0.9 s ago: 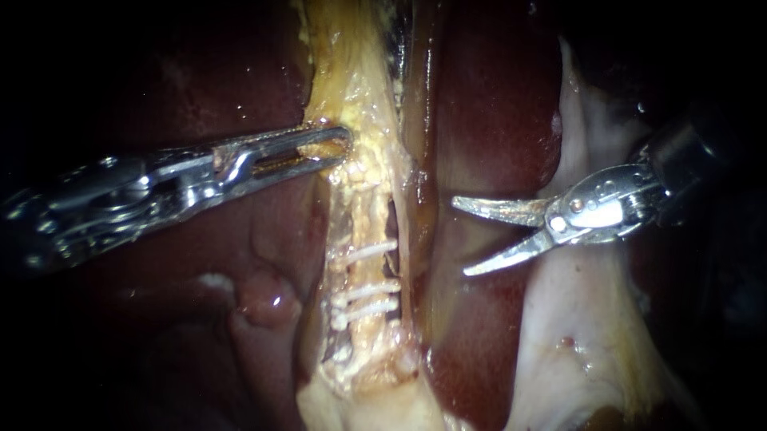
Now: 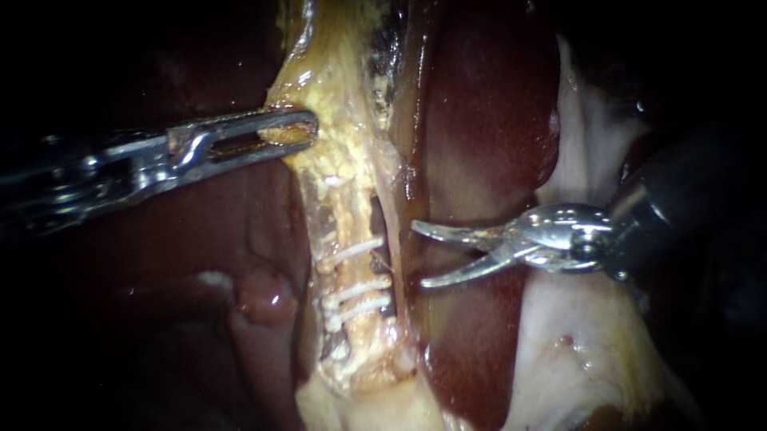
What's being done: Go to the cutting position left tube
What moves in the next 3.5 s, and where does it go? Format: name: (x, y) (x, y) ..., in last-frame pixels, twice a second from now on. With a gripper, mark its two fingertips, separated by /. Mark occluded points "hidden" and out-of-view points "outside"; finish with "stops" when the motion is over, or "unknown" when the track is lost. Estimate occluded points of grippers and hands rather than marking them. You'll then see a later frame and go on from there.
yellowish gallbladder tissue: (338, 86) (326, 86) stops
pale tube with white clips: (345, 273) (335, 271) (328, 271) (326, 271) (321, 270) (318, 269) (313, 270) (306, 271)
left gripper (fenestrated forceps): (318, 121)/(315, 136) (297, 120)/(294, 136) (284, 121)/(282, 137) (284, 121)/(281, 137) (283, 116)/(281, 131) (284, 112)/(281, 127) (288, 107)/(285, 123) (291, 104)/(288, 121)
right gripper (curved scissors): (412, 224)/(421, 284) (378, 241)/(388, 294) (353, 251)/(361, 298) (340, 255)/(342, 299) (324, 266)/(322, 310) (304, 272)/(305, 315) (270, 278)/(289, 319) (247, 279)/(272, 317)

